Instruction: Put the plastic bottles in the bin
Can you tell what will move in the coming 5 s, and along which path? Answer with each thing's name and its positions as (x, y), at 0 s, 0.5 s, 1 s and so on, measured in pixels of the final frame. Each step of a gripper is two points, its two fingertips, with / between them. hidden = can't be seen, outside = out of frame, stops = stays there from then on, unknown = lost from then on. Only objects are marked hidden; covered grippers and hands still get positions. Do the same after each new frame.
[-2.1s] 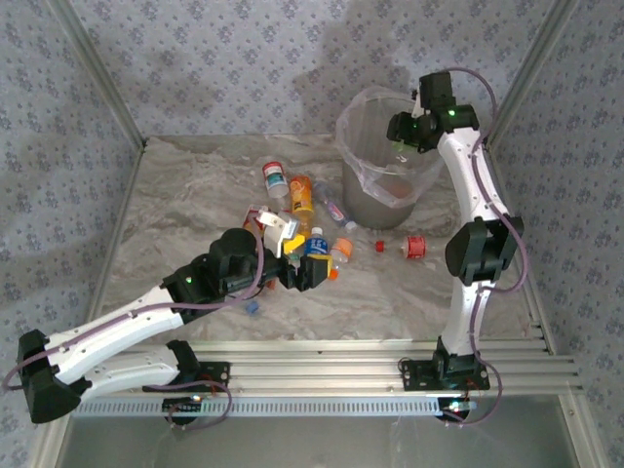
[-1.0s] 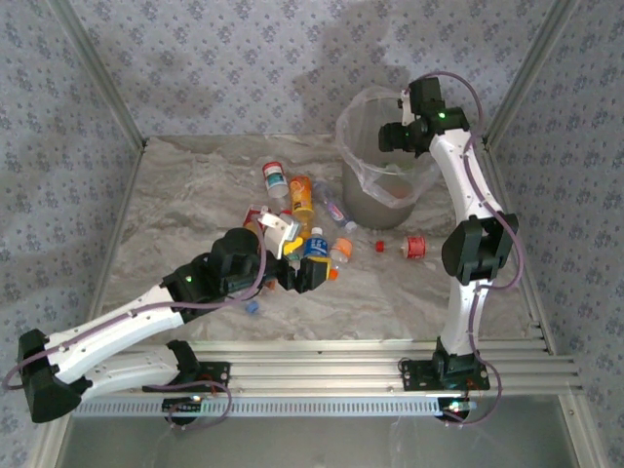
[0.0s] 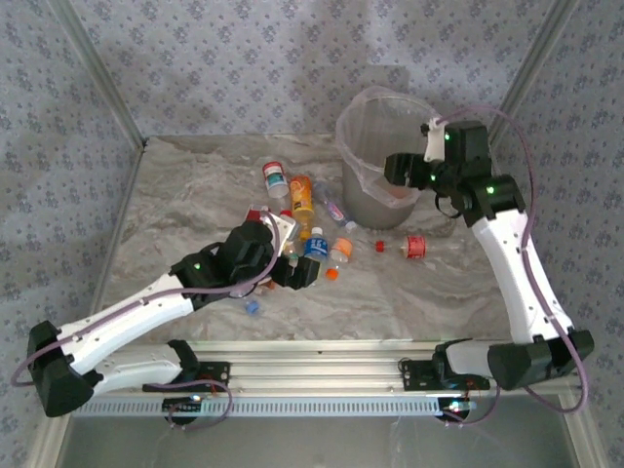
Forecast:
robot's left gripper: (287, 246)/(318, 262) (294, 246)/(325, 251) (296, 254)/(325, 255) (302, 257)/(326, 258) (303, 262)/(326, 263) (301, 274)/(326, 277) (302, 272)/(327, 275) (302, 271)/(324, 273) (300, 271)/(322, 274) (300, 272)/(320, 275) (309, 266)/(326, 270)
robot's right gripper: (392, 161)/(421, 162) (378, 220)/(404, 220) (373, 235)/(397, 235) (372, 237)/(397, 237) (372, 237)/(397, 237) (372, 238)/(397, 239) (372, 240)/(396, 241) (372, 241)/(396, 242) (371, 239)/(396, 240) (370, 236)/(393, 241) (345, 234)/(367, 241)

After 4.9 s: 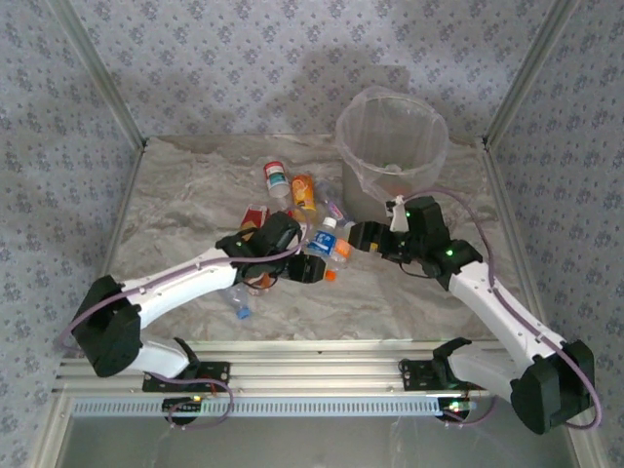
blue-label bottle with white cap: (319, 248) (328, 243) (333, 241) (354, 210) (377, 173) (391, 153) (397, 149) (401, 147) (397, 160) (388, 169) (390, 170)
robot's left gripper: (307, 266)/(324, 270) (322, 264)/(336, 268) (327, 262)/(342, 267) (325, 258)/(346, 265) (319, 234)/(342, 252) (313, 230)/(337, 251) (312, 230)/(336, 251) (312, 232)/(337, 253) (312, 232)/(336, 253) (309, 235)/(335, 255) (307, 238)/(335, 255)
robot's right gripper: (349, 234)/(371, 241) (330, 235)/(353, 242) (328, 233)/(346, 238) (335, 227)/(349, 232) (351, 181)/(368, 183) (395, 126)/(417, 129) (404, 112)/(428, 114) (398, 132)/(419, 134) (396, 146)/(418, 151) (395, 139)/(423, 146) (403, 126)/(435, 132)

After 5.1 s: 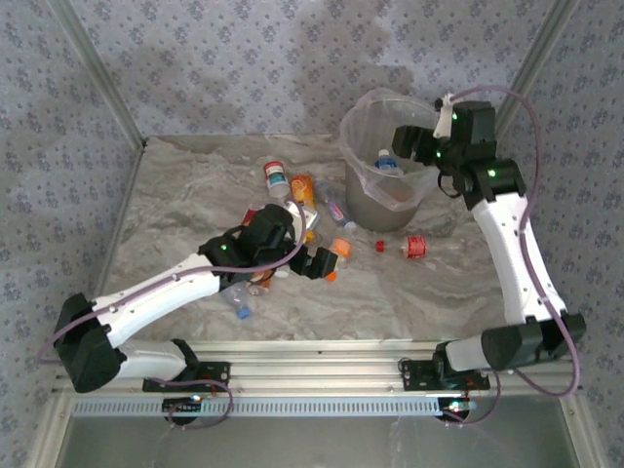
small bottle with orange cap and label: (338, 257) (338, 257) (338, 257) (338, 257) (338, 257) (339, 254) (339, 250) (341, 248) (348, 249) (357, 238) (380, 199)
robot's left gripper: (307, 239)/(336, 256) (315, 255)/(343, 264) (322, 258)/(349, 265) (322, 264)/(349, 272) (326, 262)/(349, 268) (328, 263)/(346, 267) (331, 259)/(345, 262) (341, 252)/(353, 256) (345, 254)/(357, 259) (342, 251)/(362, 260) (335, 234)/(355, 253)
robot's right gripper: (402, 133)/(433, 137) (391, 197)/(423, 199) (383, 219)/(412, 221) (384, 218)/(413, 221) (384, 220)/(413, 224) (382, 225)/(409, 230) (367, 230)/(387, 239) (340, 232)/(361, 239) (342, 229)/(358, 235) (353, 223)/(367, 227) (381, 171)/(398, 173)

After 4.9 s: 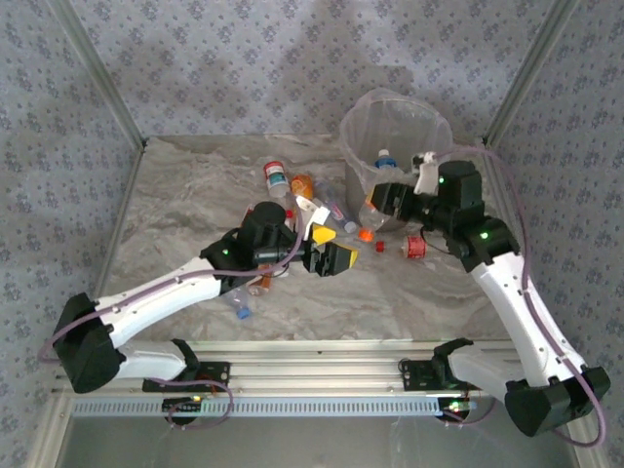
small bottle with orange cap and label: (375, 213) (396, 156) (408, 149) hidden hidden hidden hidden hidden hidden hidden hidden
robot's left gripper: (338, 234)/(358, 252) (325, 237)/(347, 256) (317, 236)/(341, 257) (318, 238)/(341, 258) (316, 238)/(340, 258) (308, 238)/(334, 258) (274, 240)/(306, 256) (246, 260)/(275, 263) (249, 268)/(274, 271) (249, 274)/(274, 277) (251, 277)/(275, 280)
robot's right gripper: (374, 188)/(390, 191) (401, 122)/(420, 127) (413, 122)/(431, 129) (408, 139)/(426, 145) (404, 138)/(431, 148) (404, 129)/(434, 137) (377, 164)/(412, 161) (360, 219)/(389, 213) (357, 223)/(384, 219) stops

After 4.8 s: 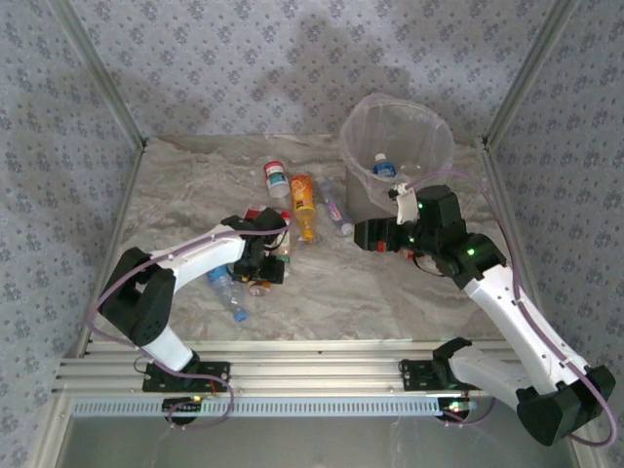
brown coffee bottle: (261, 270) (280, 258) (298, 245) (316, 235) (331, 238) (344, 228) (376, 171) (393, 140) (389, 149) (376, 172) (376, 173)
robot's left gripper: (250, 276)/(275, 279) (253, 280)/(272, 282) (269, 257)/(287, 258) (312, 252)/(326, 258) (325, 253)/(339, 261) (324, 250)/(346, 263) (313, 242)/(336, 260) (300, 247)/(326, 265) (284, 248)/(314, 264) (272, 248)/(305, 257) (264, 244)/(298, 247)
robot's right gripper: (355, 226)/(383, 222) (355, 227)/(382, 222) (349, 223)/(374, 224) (328, 216)/(347, 222) (327, 218)/(339, 221) (334, 215)/(344, 217) (381, 142)/(393, 143) (401, 99)/(415, 103) (389, 127)/(403, 130) (383, 125)/(410, 129) (367, 170)/(396, 167)

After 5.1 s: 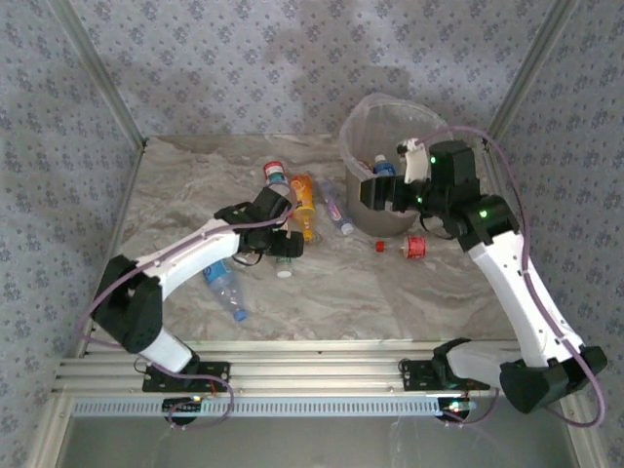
clear bottle with green band and white cap: (283, 249) (283, 249) (281, 247) (299, 244) (310, 240) (318, 237) (327, 234) (374, 162) (379, 164) (384, 166) (389, 168)
robot's left gripper: (264, 244)/(297, 246) (268, 247)/(298, 251) (274, 247)/(292, 250) (290, 245)/(306, 248) (310, 251)/(321, 256) (318, 251)/(329, 257) (315, 244)/(336, 253) (303, 238)/(326, 252) (298, 240)/(322, 255) stops
robot's right gripper: (362, 184)/(389, 181) (360, 223)/(386, 219) (359, 225)/(385, 223) (350, 212)/(373, 217) (320, 219)/(343, 223) (313, 220)/(335, 223) (320, 209)/(335, 211) (379, 127)/(396, 131) (410, 104)/(431, 108) (400, 133)/(419, 135) (380, 152)/(408, 147)

